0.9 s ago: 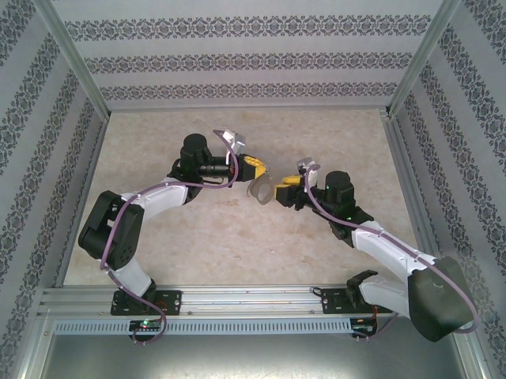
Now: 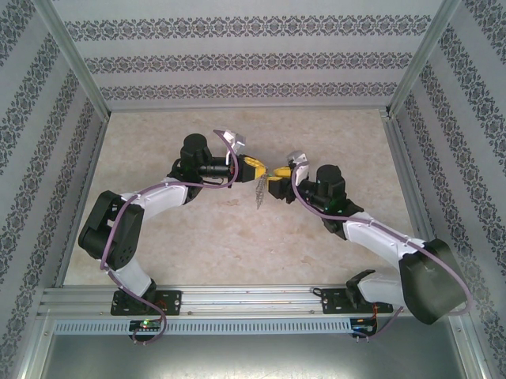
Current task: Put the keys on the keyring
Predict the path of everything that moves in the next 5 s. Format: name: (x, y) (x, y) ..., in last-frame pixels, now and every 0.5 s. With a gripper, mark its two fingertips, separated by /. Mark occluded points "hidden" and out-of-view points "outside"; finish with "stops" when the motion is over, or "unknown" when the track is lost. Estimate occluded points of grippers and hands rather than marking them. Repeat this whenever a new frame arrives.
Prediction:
metal keyring holder plate: (261, 189) (263, 188) (264, 188) (264, 188) (266, 188) (265, 188) (265, 188) (264, 188) (263, 188) (266, 186) (264, 177)
key with green tag: (269, 172) (271, 171) (272, 170) (270, 168) (270, 168) (269, 168) (268, 168) (266, 167) (268, 167) (273, 166) (271, 158)
robot's left gripper: (265, 170)/(265, 170) (265, 170)/(265, 170) (265, 169)/(265, 169) (263, 170)/(263, 170) (263, 171)/(263, 171) (263, 171)/(263, 171) (263, 171)/(263, 171) (262, 170)/(262, 171) (263, 171)/(263, 171) (263, 171)/(263, 171) (257, 162)/(263, 178)
robot's right gripper: (266, 178)/(274, 172) (268, 177)/(270, 175) (273, 178)/(273, 177) (270, 175)/(270, 174) (269, 176)/(269, 176) (272, 175)/(272, 175) (269, 174)/(269, 174) (265, 175)/(266, 175) (267, 175)/(267, 175) (272, 174)/(273, 173) (275, 165)/(276, 164)

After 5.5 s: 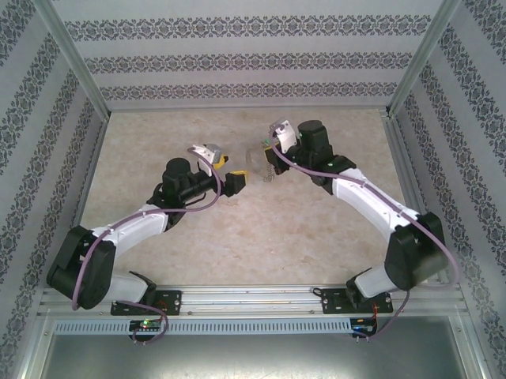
metal keyring holder plate: (259, 162) (253, 168) (246, 173) (246, 178) stops
key with green tag: (266, 144) (261, 167) (256, 190) (255, 200) (253, 205) stops
robot's left gripper: (228, 158)/(247, 172) (211, 150)/(232, 159) (211, 152)/(232, 161) (212, 155)/(233, 164) (211, 157)/(232, 165) (191, 162)/(216, 168) (173, 162)/(201, 166) (153, 165)/(183, 167) (153, 180)/(181, 183) (155, 176)/(183, 180) (156, 174)/(183, 178)
robot's right gripper: (266, 151)/(266, 151) (252, 148)/(253, 147) (254, 192)/(254, 191) (254, 201)/(255, 200) (251, 202)/(267, 195) (292, 179)/(317, 176) (349, 164)/(376, 177) (357, 169)/(384, 182) (356, 168)/(384, 179) (336, 177)/(364, 181) (335, 169)/(362, 173)

